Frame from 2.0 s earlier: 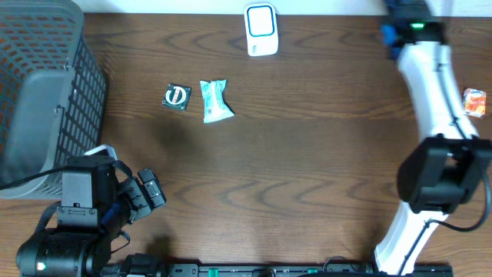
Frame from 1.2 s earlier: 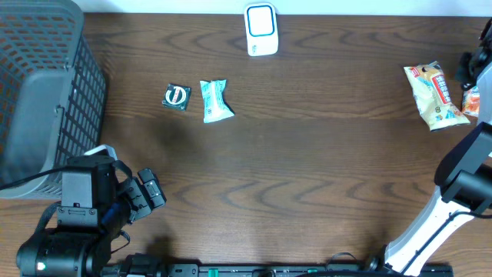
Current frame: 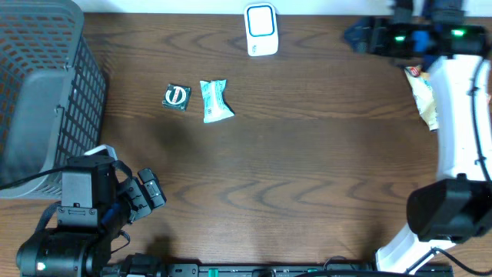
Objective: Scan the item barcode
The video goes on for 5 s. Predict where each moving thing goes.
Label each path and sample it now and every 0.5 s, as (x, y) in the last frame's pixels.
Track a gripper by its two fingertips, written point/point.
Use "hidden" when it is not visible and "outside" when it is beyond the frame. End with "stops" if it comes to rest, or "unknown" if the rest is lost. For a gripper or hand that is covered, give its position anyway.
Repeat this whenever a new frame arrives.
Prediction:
robot's right gripper: (342, 33)/(368, 38) (250, 60)/(272, 59) (229, 73)/(253, 72) (229, 78)/(259, 77) (226, 83)/(257, 82) (228, 82)/(259, 81) (227, 84)/(258, 83) (228, 86)/(257, 86) (227, 88)/(254, 89) (221, 78)/(249, 80) (209, 92)/(229, 95)

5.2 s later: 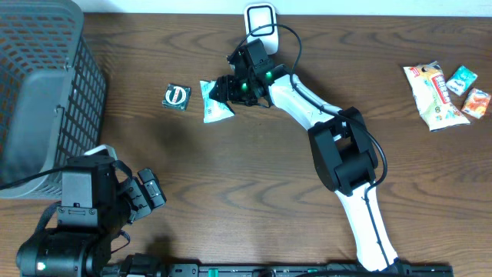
light teal wipes packet: (215, 102) (215, 102) (222, 98) (238, 92) (253, 94) (273, 99) (292, 100) (321, 92) (303, 92) (290, 85) (270, 84)
robot's right gripper: (211, 96)/(227, 98) (208, 102)/(222, 104) (221, 102)/(222, 102) (238, 102)/(238, 102) (245, 94)/(246, 94) (271, 105)/(271, 105) (290, 104)/(291, 104) (319, 98)/(319, 98) (300, 98)/(300, 98) (292, 84)/(292, 84) (270, 91)/(270, 90)

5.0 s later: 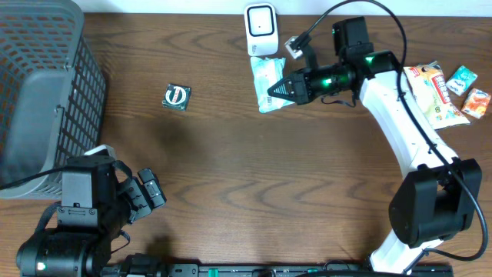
light teal wipes packet: (270, 84) (269, 78) (272, 75) (274, 75) (274, 74) (274, 73) (274, 72) (269, 67) (263, 61) stops
robot's right gripper: (270, 91)/(270, 90) (268, 84)/(268, 84) (269, 82)/(269, 82) (270, 80)/(271, 80) (271, 80)/(271, 80) (271, 78)/(271, 78) (271, 78)/(271, 78) (268, 72)/(268, 72) (260, 69)/(260, 69) stops

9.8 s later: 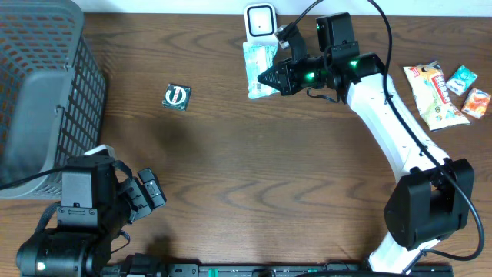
light teal wipes packet: (261, 70) (282, 85) hidden hidden (301, 121) (301, 121) (301, 122) (300, 123) (293, 96) (272, 57) (266, 39)
robot's right gripper: (260, 77)/(260, 77) (280, 89)/(280, 89) (311, 105)/(311, 105) (297, 131)/(311, 119) (265, 131)/(290, 110) (301, 107)/(320, 102) (295, 120)/(307, 118) (298, 127)/(305, 125) (296, 102)/(297, 102) (272, 59)/(273, 59) (260, 11)/(261, 11)

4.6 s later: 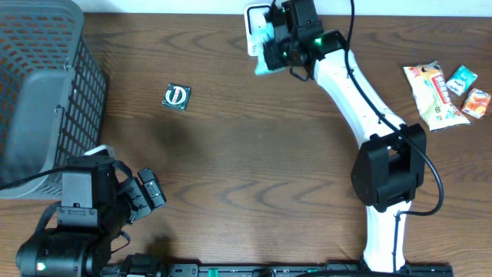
light teal wipes packet: (268, 49) (266, 36) (264, 24) (291, 23) (339, 31) (395, 70) (404, 98) (403, 102) stops
robot's right gripper: (267, 49)/(268, 49) (259, 13)/(260, 13) (264, 14)/(265, 14) (269, 17)/(270, 17) (333, 24)/(335, 24) (403, 74)/(405, 74) (392, 96)/(429, 99) (340, 48)/(371, 51) (257, 57)/(283, 50) (187, 70)/(214, 65) (190, 83)/(218, 81)

